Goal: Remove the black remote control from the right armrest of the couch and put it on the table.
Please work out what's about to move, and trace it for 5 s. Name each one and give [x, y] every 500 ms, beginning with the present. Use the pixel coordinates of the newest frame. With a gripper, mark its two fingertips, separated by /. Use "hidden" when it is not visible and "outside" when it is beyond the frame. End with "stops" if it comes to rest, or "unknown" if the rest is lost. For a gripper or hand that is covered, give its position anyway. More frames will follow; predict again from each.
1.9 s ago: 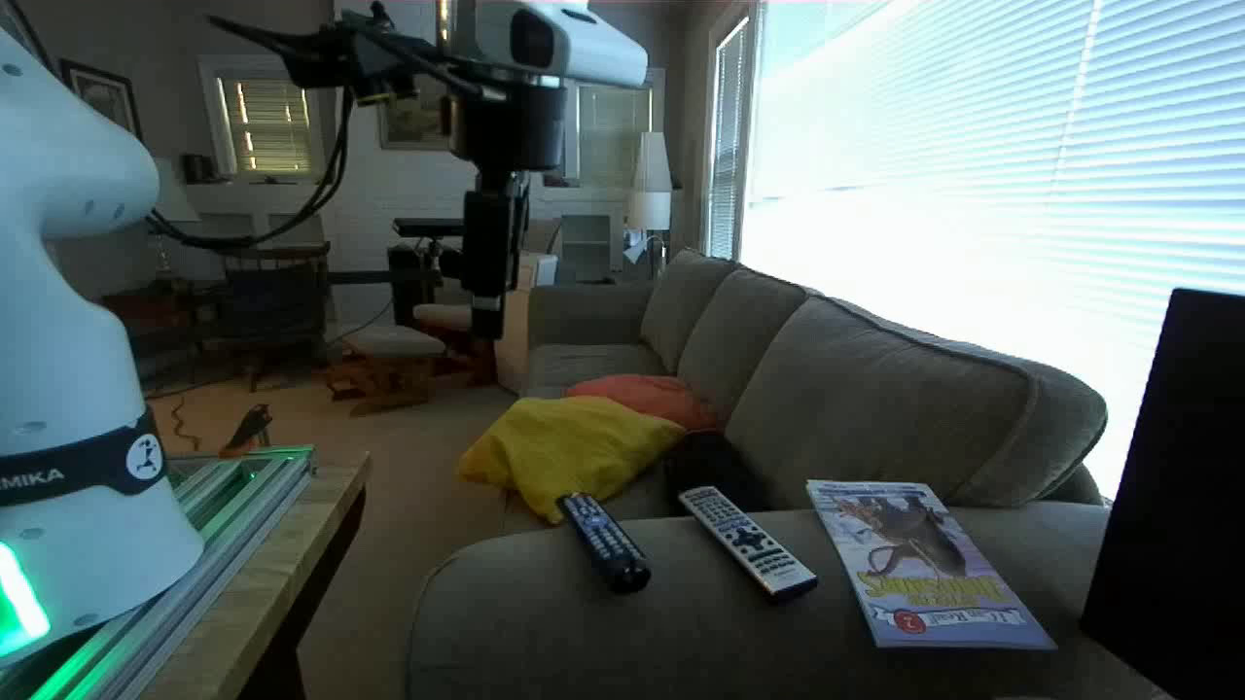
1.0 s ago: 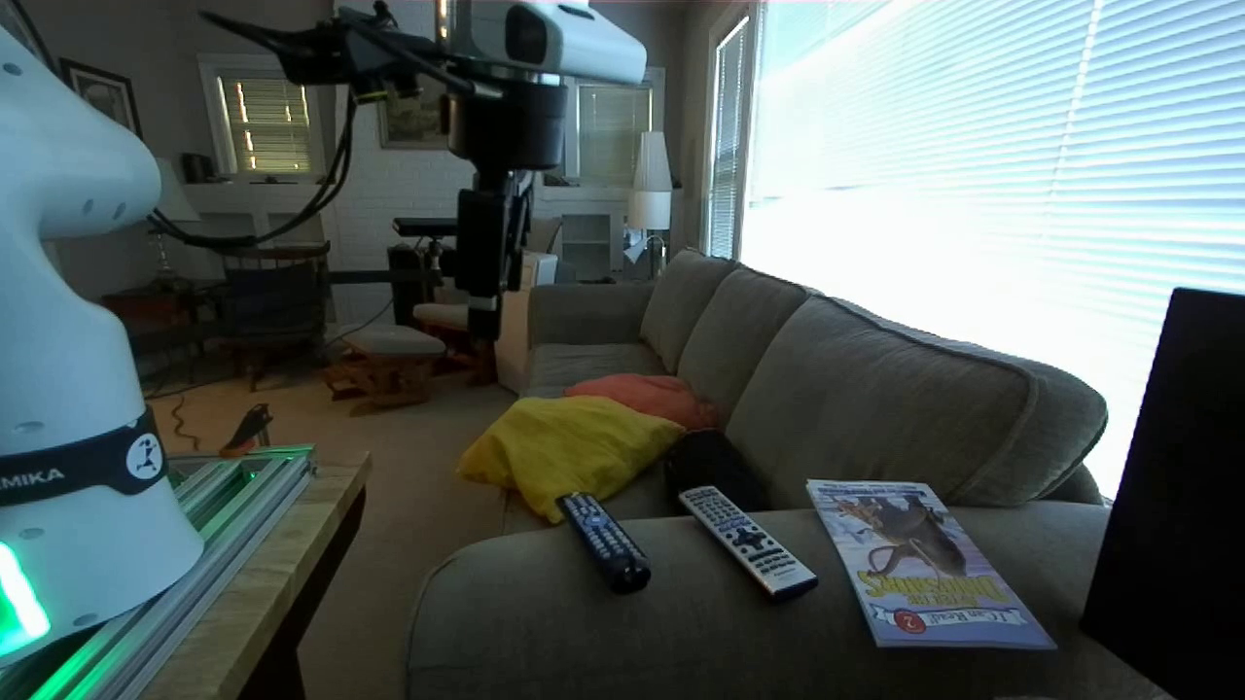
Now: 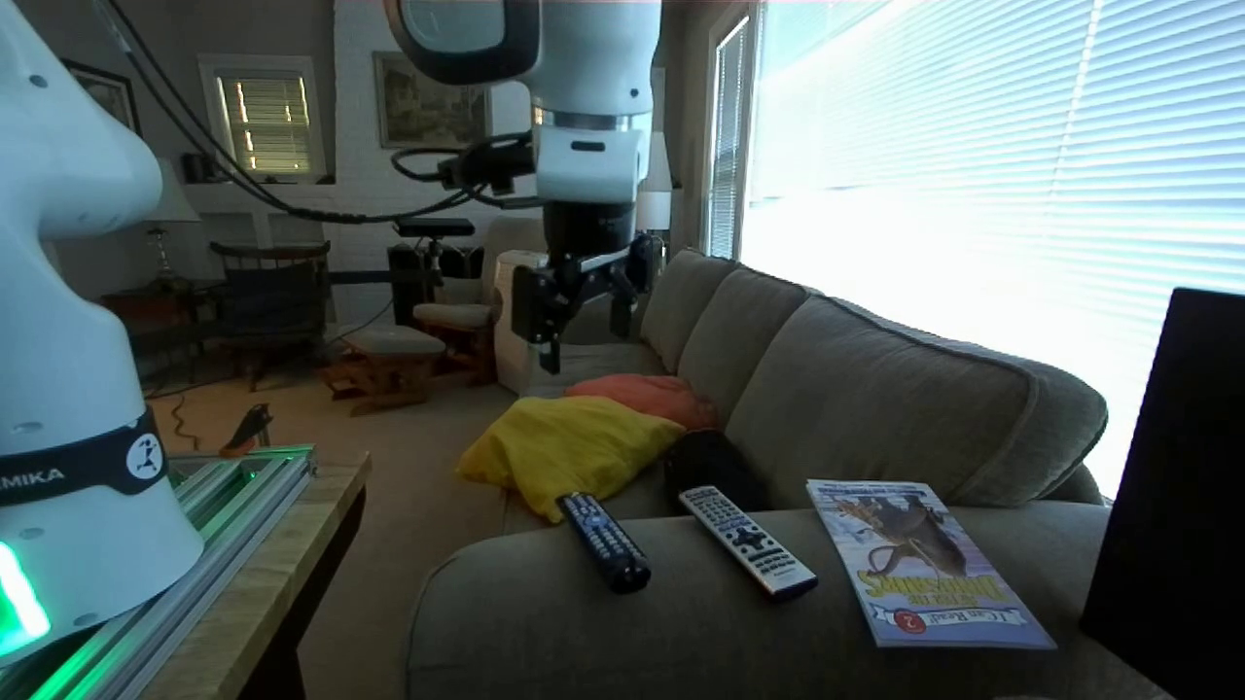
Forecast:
black remote control: [603, 541] [603, 541] [603, 543] [602, 542] [601, 541] [601, 541] [602, 541] [603, 541] [605, 541] [633, 495] [662, 450]
gripper: [552, 369]/[616, 337] [615, 453]/[690, 421] [615, 526]/[697, 510] [576, 514]/[652, 513] [571, 489]/[645, 493] [564, 499]/[639, 506] [558, 513]/[632, 517] [556, 529]/[625, 529] [575, 535]/[615, 534] [583, 521]/[624, 517] [589, 451]/[638, 436]

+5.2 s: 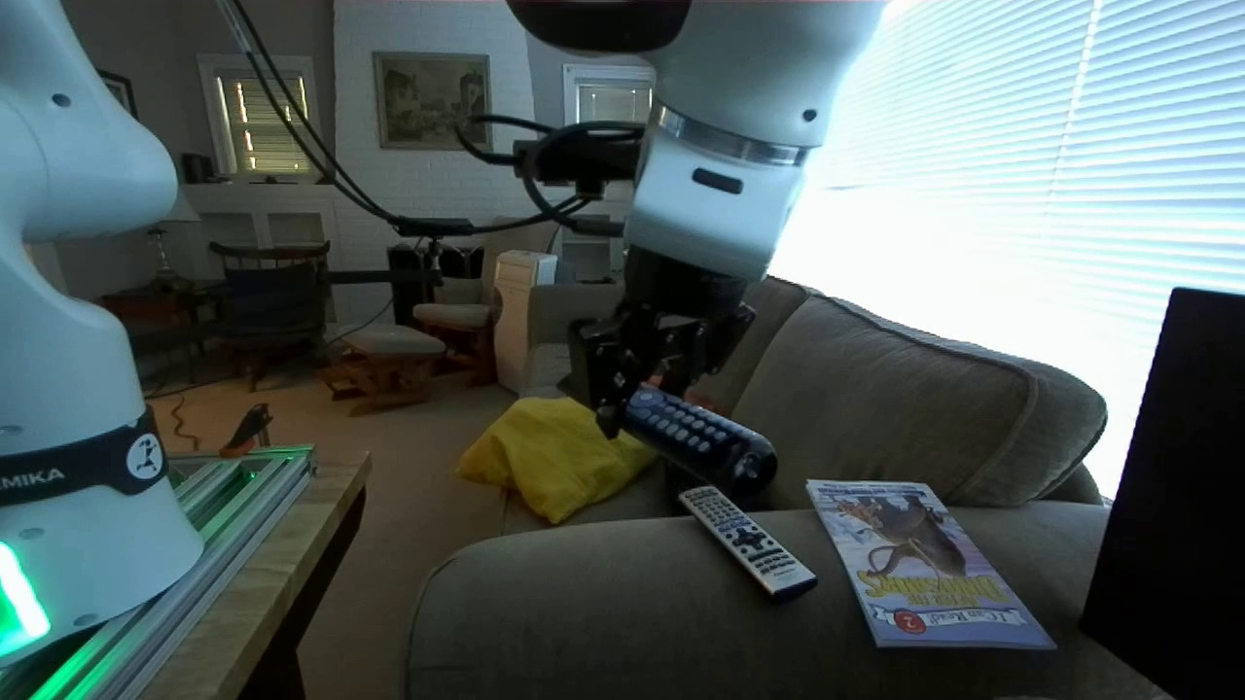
black remote control: [673, 432] [697, 450] [848, 538] [920, 622] [943, 653] hidden hidden hidden hidden hidden hidden
gripper: [607, 434]/[658, 419] [624, 449]/[674, 433] [791, 557]/[820, 527] [883, 669]/[880, 623] [906, 696]/[898, 645] outside outside outside outside outside outside

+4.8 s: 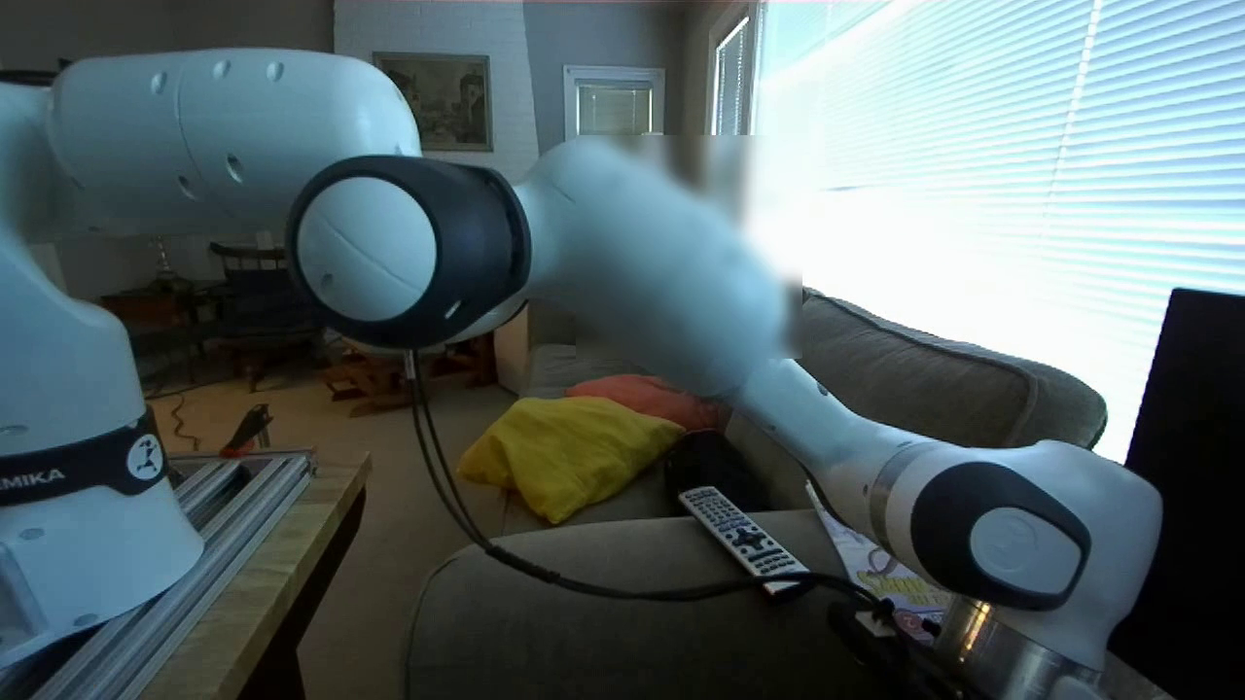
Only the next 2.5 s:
gripper: outside outside outside outside/[1069, 628] [1152, 487]/[1044, 432] unknown

